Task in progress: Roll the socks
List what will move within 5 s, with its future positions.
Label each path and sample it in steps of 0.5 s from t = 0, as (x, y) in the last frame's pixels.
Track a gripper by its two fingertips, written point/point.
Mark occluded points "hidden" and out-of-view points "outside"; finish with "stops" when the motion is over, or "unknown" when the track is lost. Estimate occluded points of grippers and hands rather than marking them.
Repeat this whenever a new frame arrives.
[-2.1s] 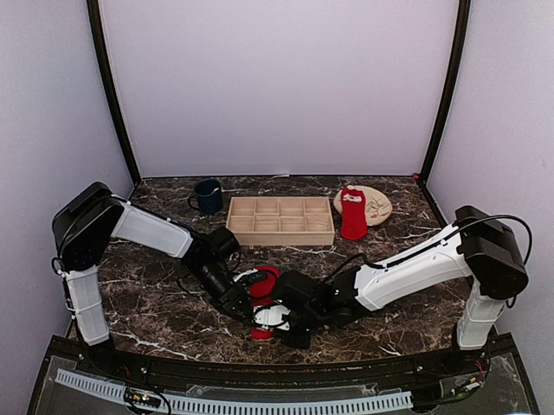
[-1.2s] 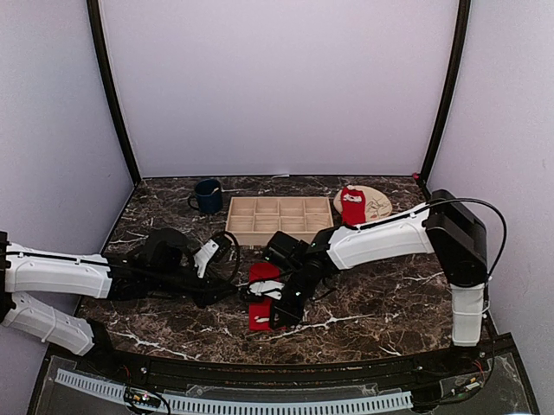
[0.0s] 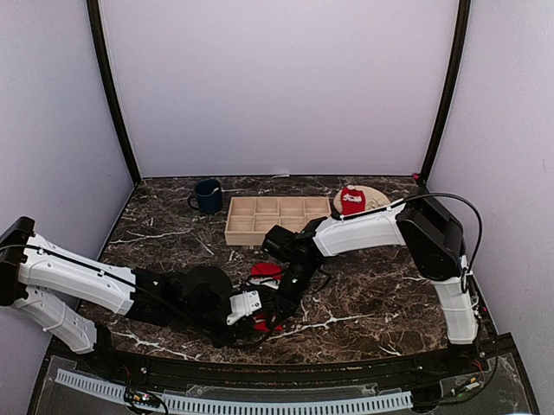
robot's right gripper: (269, 327)/(270, 326) (270, 328)/(270, 327) (270, 328)/(270, 328) (270, 329)/(270, 328) (268, 328)/(268, 328) (266, 329)/(268, 327) (271, 320)/(273, 317) (277, 310)/(281, 306) (289, 307)/(292, 302) (280, 321)/(282, 315) (274, 337)/(275, 330)

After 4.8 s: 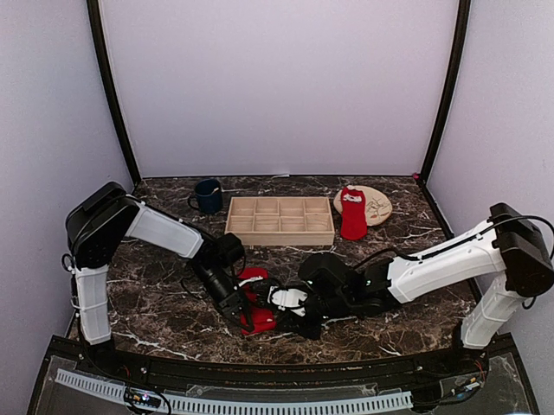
robot's left gripper: (250, 329)/(251, 329) (249, 329)/(249, 329) (249, 330)/(249, 330) (248, 331)/(249, 331) (248, 332)/(248, 332) (247, 331)/(248, 331) (247, 332)/(248, 331) (248, 331)/(248, 331) (247, 331)/(247, 331) (242, 324)/(245, 325) (235, 308)/(240, 309)
robot's right gripper: (276, 329)/(277, 322) (267, 346)/(268, 339) (259, 347)/(260, 340) (262, 342)/(264, 329) (270, 325)/(271, 309) (270, 339)/(269, 322) (266, 337)/(265, 322) (266, 336)/(266, 325) (261, 328)/(261, 323) (260, 327)/(260, 325) (265, 329)/(265, 327)

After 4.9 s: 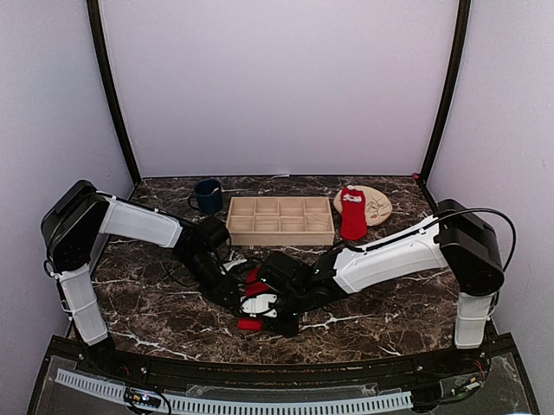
red sock: (255, 299) (257, 300) (259, 301) (260, 301) (262, 304) (263, 304) (264, 305) (265, 305) (267, 306) stops
robot's left gripper: (236, 310)/(241, 311) (230, 296)/(234, 299) (236, 304)/(239, 309) (240, 314)/(244, 322) (249, 318)/(252, 328) (248, 324)/(250, 334) (252, 323)/(254, 333) (258, 321)/(260, 332) (259, 320)/(261, 331) (260, 320)/(263, 335) (262, 321)/(265, 335)
robot's right gripper: (264, 328)/(264, 326) (266, 327)/(266, 326) (268, 327)/(268, 326) (266, 327)/(267, 327) (268, 330)/(268, 330) (268, 330)/(268, 329) (270, 332)/(271, 332) (271, 332)/(271, 331) (272, 331)/(272, 331) (275, 332)/(276, 331) (278, 333)/(278, 332)

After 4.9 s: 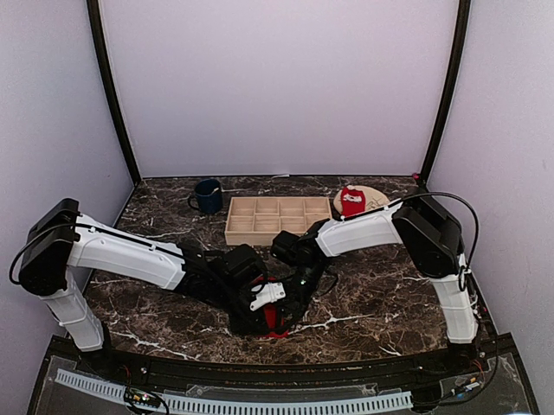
red sock: (269, 307) (271, 309) (274, 309) (275, 307) (273, 303) (271, 303) (270, 302) (269, 302) (267, 301) (265, 298) (264, 296)
robot's left gripper: (262, 321)/(265, 335) (262, 324)/(265, 337) (261, 326)/(265, 338) (267, 326)/(272, 340) (257, 328)/(262, 343) (254, 321)/(260, 336) (254, 320)/(258, 331) (256, 328)/(256, 329) (255, 327)/(255, 328) (254, 323)/(254, 324) (252, 322)/(252, 322)
robot's right gripper: (278, 333)/(278, 332) (280, 334)/(280, 334) (282, 335)/(282, 334) (285, 333)/(285, 333) (282, 325)/(282, 325) (281, 324)/(281, 324) (279, 323)/(279, 322) (279, 324)/(279, 323) (277, 321)/(279, 319) (278, 314)/(281, 312) (280, 307)/(284, 304)

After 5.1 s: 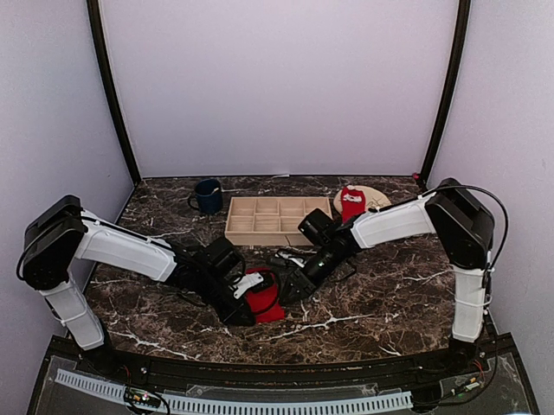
robot's left gripper: (252, 322)/(252, 323) (251, 323)/(252, 323) (249, 325)/(250, 325) (246, 325)/(246, 325) (243, 327)/(243, 327) (242, 329)/(242, 328) (240, 328)/(242, 328) (232, 309)/(239, 310) (224, 289)/(233, 292) (216, 285)/(226, 290) (230, 302)/(237, 312)
robot's right gripper: (281, 303)/(285, 300) (292, 294)/(297, 287) (285, 307)/(289, 295) (272, 321)/(275, 306) (268, 327)/(269, 312) (264, 326)/(265, 313) (262, 321)/(262, 316) (261, 321)/(261, 319) (262, 315)/(262, 314) stops

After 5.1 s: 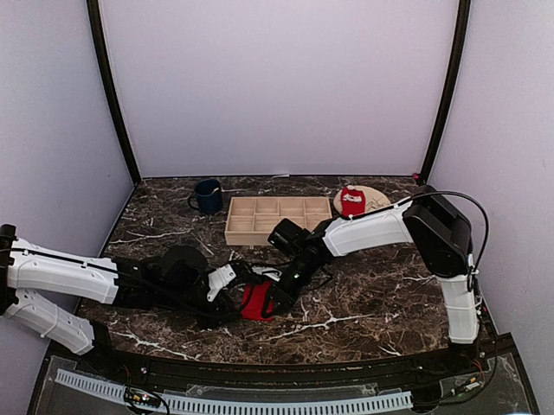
robot's left gripper: (234, 305)/(241, 317) (248, 310)/(252, 325) (249, 310)/(252, 325) (250, 315)/(251, 321) (250, 315)/(251, 318) (251, 311)/(252, 313) (255, 315)/(256, 316) (255, 315)/(255, 316) (254, 317)/(255, 317) (254, 317)/(255, 317) (245, 302)/(249, 303)
robot's right gripper: (264, 316)/(265, 315) (265, 318)/(266, 317) (266, 319)/(266, 318) (267, 318)/(267, 317) (268, 313)/(271, 311) (277, 309)/(280, 307) (288, 299)/(292, 294) (275, 316)/(279, 303) (270, 323)/(272, 306) (270, 318)/(270, 314) (270, 316)/(270, 314)

